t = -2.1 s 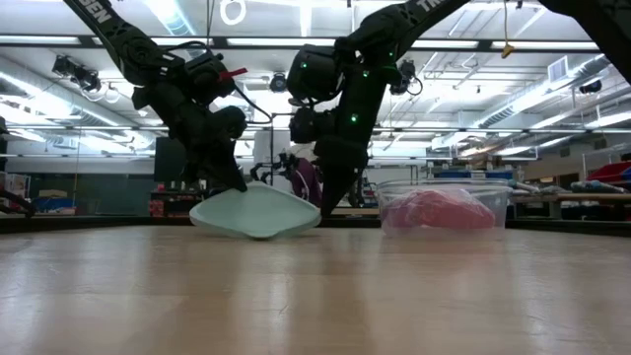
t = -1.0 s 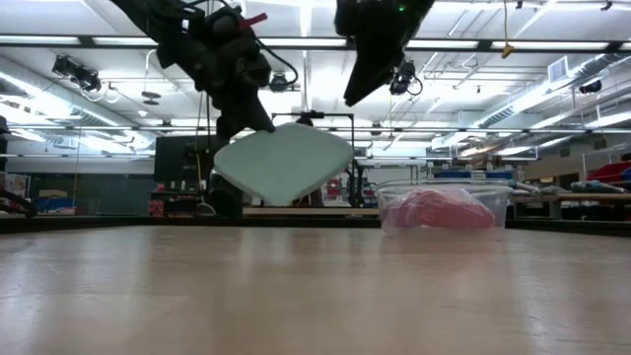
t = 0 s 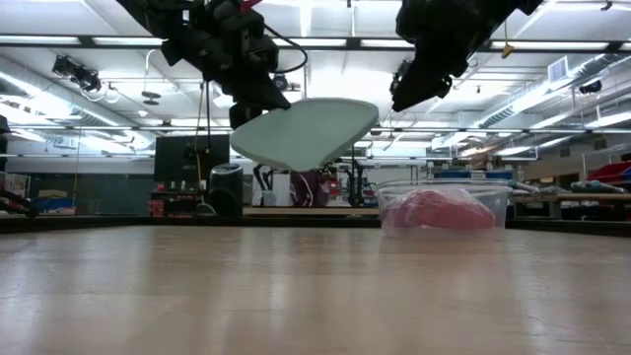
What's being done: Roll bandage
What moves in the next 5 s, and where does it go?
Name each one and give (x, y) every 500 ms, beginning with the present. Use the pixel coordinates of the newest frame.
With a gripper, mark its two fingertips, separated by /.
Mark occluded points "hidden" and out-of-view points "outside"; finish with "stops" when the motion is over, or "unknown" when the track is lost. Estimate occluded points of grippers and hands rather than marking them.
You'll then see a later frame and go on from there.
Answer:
pale green lid: (305, 132) (306, 111) (327, 68) (362, 79) (403, 125) (404, 150) (398, 166) (391, 166) (372, 160) (357, 156) (355, 148)
clear plastic container: (444, 207) (444, 207) (444, 207) (444, 207) (444, 207) (444, 208) (409, 209) (409, 209) (397, 208) (377, 207) (366, 207)
red bandage in plastic wrap: (439, 210) (439, 210) (439, 210) (439, 210) (439, 210) (439, 210) (407, 211) (410, 211) (401, 211) (386, 210) (373, 209)
robot's left gripper: (288, 108)/(288, 108) (292, 89)/(292, 89) (300, 70)/(300, 70) (326, 81)/(326, 81) (357, 120)/(357, 120) (360, 140)/(360, 139) (355, 153)/(355, 153) (354, 151)/(354, 151) (340, 148)/(340, 148) (331, 142)/(331, 142) (333, 130)/(333, 129)
robot's right gripper: (394, 99)/(393, 107) (424, 116)/(423, 124) (449, 112)/(444, 118) (464, 120)/(464, 127) (490, 161)/(498, 160) (497, 189)/(505, 186) (468, 198)/(477, 198) (469, 207)/(476, 206) (462, 204)/(468, 204) (434, 197)/(438, 197) (443, 194)/(448, 195)

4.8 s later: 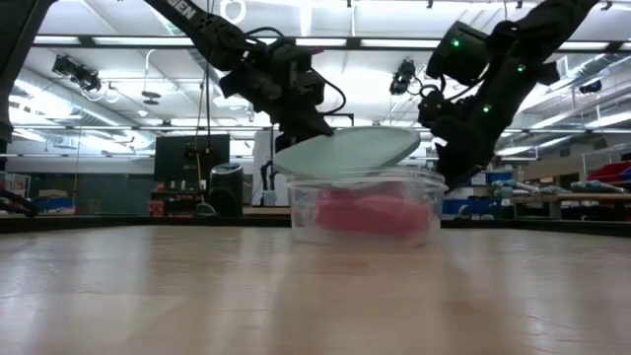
pale green lid: (347, 155) (366, 137) (371, 140) (369, 143) (369, 143) (370, 147) (372, 140) (361, 157) (348, 164) (335, 172) (330, 175)
clear plastic container: (366, 207) (366, 207) (366, 207) (366, 207) (366, 207) (366, 207) (364, 207) (356, 208) (344, 208) (331, 208) (327, 208)
red bandage in plastic wrap: (373, 209) (373, 209) (373, 209) (373, 209) (373, 209) (373, 209) (371, 209) (363, 209) (350, 209) (337, 209) (333, 209)
robot's left gripper: (330, 135)/(330, 134) (345, 115)/(345, 115) (337, 141)/(337, 140) (348, 119)/(348, 119) (342, 134)/(342, 134) (349, 122)/(349, 122) (344, 128)/(344, 128) (336, 138)/(336, 137) (323, 155)/(323, 155) (314, 172)/(314, 172) (307, 179)/(307, 179)
robot's right gripper: (427, 197)/(432, 197) (474, 199)/(477, 203) (471, 179)/(473, 183) (472, 176)/(474, 181) (471, 176)/(473, 180) (470, 175)/(472, 180) (471, 174)/(472, 180) (470, 173)/(471, 179) (436, 125)/(436, 132) (378, 127)/(379, 134) (345, 179)/(347, 182)

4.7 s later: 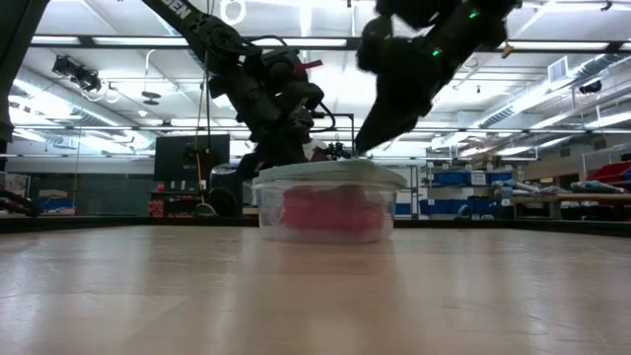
robot's left gripper: (307, 180)/(307, 180) (305, 180)/(307, 177) (295, 182)/(303, 170) (264, 165)/(267, 152) (229, 185)/(230, 175) (238, 206)/(238, 199) (253, 201)/(255, 193) (256, 200)/(259, 193) (255, 200)/(257, 193) (251, 188)/(252, 179) (244, 191)/(244, 184)
robot's right gripper: (356, 143)/(357, 149) (349, 184)/(351, 187) (354, 187)/(355, 190) (351, 174)/(352, 179) (409, 165)/(411, 167) (422, 189)/(425, 188) (404, 198)/(408, 198) (401, 196)/(404, 196) (412, 199)/(415, 199) (406, 192)/(409, 192) (404, 189)/(407, 190)

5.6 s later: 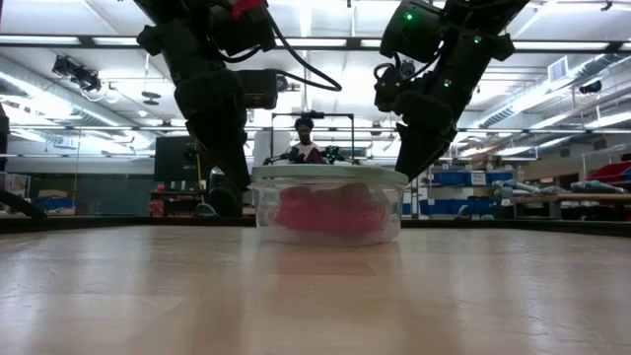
pale green lid: (329, 175) (330, 175) (332, 175) (343, 175) (343, 175) (343, 175) (343, 175) (344, 175) (345, 175) stops
clear plastic container: (328, 210) (329, 210) (331, 210) (340, 210) (340, 210) (340, 210) (340, 210) (342, 210) (344, 210) stops
red bandage in plastic wrap: (330, 210) (332, 210) (335, 210) (346, 210) (346, 210) (346, 210) (346, 210) (348, 210) (351, 210) (354, 210) (357, 210)
robot's left gripper: (248, 190)/(248, 186) (248, 190)/(248, 186) (250, 189)/(250, 184) (260, 183)/(260, 176) (250, 187)/(250, 181) (250, 187)/(250, 181) (254, 185)/(254, 179) (255, 184)/(256, 178) (269, 173)/(268, 163) (275, 163)/(270, 154) (299, 137)/(299, 137)
robot's right gripper: (393, 184)/(397, 186) (386, 174)/(391, 174) (369, 131)/(368, 135) (335, 141)/(334, 141) (376, 139)/(369, 135) (457, 161)/(446, 161) (416, 181)/(409, 180) (409, 181)/(402, 180) (420, 145)/(414, 145) (386, 142)/(384, 141) (372, 163)/(372, 162)

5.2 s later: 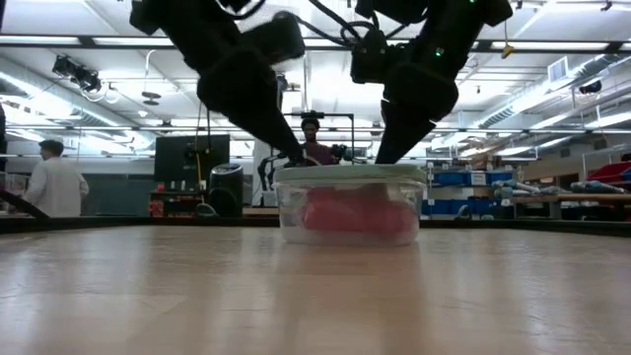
pale green lid: (350, 175) (356, 176) (355, 174) (355, 173) (353, 173) (360, 174) (367, 173) (374, 172) (388, 171) (406, 171) (413, 171)
clear plastic container: (349, 210) (356, 211) (355, 211) (355, 211) (353, 211) (360, 211) (367, 211) (374, 211) (389, 212) (407, 212) (414, 212)
red bandage in plastic wrap: (358, 210) (363, 211) (362, 210) (361, 209) (359, 209) (366, 209) (372, 209) (374, 209) (383, 210) (394, 212) (398, 212)
robot's left gripper: (301, 151)/(301, 152) (300, 184)/(301, 187) (296, 192)/(295, 193) (294, 194)/(292, 195) (295, 193)/(294, 193) (297, 192)/(297, 192) (311, 178)/(312, 178) (314, 175)/(315, 175) (313, 175)/(315, 175) (316, 171)/(319, 171) (330, 156)/(333, 153)
robot's right gripper: (376, 173)/(376, 172) (382, 183)/(382, 184) (388, 174)/(387, 176) (412, 184)/(412, 186) (406, 164)/(407, 170) (403, 110)/(401, 122) (372, 50)/(369, 63) (384, 77)/(384, 78) (410, 41)/(410, 41) (437, 51)/(437, 51) (408, 89)/(408, 89)

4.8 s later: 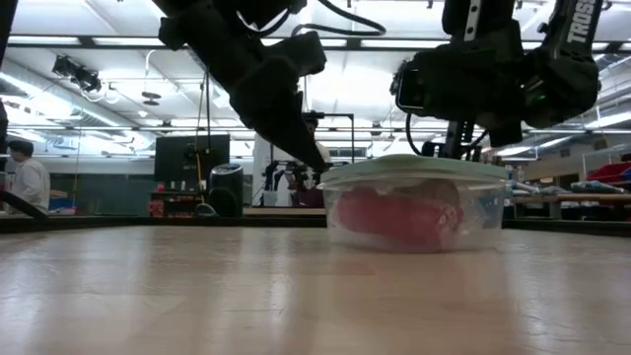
pale green lid: (413, 171) (412, 171) (411, 171) (410, 171) (408, 172) (396, 176) (387, 178) stops
clear plastic container: (414, 212) (412, 212) (411, 212) (410, 212) (408, 212) (395, 212) (387, 211) stops
red bandage in plastic wrap: (398, 212) (397, 212) (396, 212) (395, 212) (393, 212) (383, 212) (378, 212) stops
robot's left gripper: (319, 168)/(321, 168) (346, 143)/(351, 136) (357, 157)/(363, 149) (353, 177)/(360, 172) (352, 178)/(359, 173) (342, 184)/(350, 182) (336, 188)/(345, 186) (336, 189)/(346, 186) (337, 187)/(346, 185) (342, 177)/(348, 175) (334, 108)/(337, 102)
robot's right gripper: (425, 91)/(425, 91) (398, 75)/(398, 75) (434, 22)/(434, 22) outside (509, 114)/(509, 114) (432, 136)/(432, 136) (428, 90)/(428, 90) (461, 98)/(461, 98) (444, 111)/(444, 111) (414, 28)/(414, 28) outside

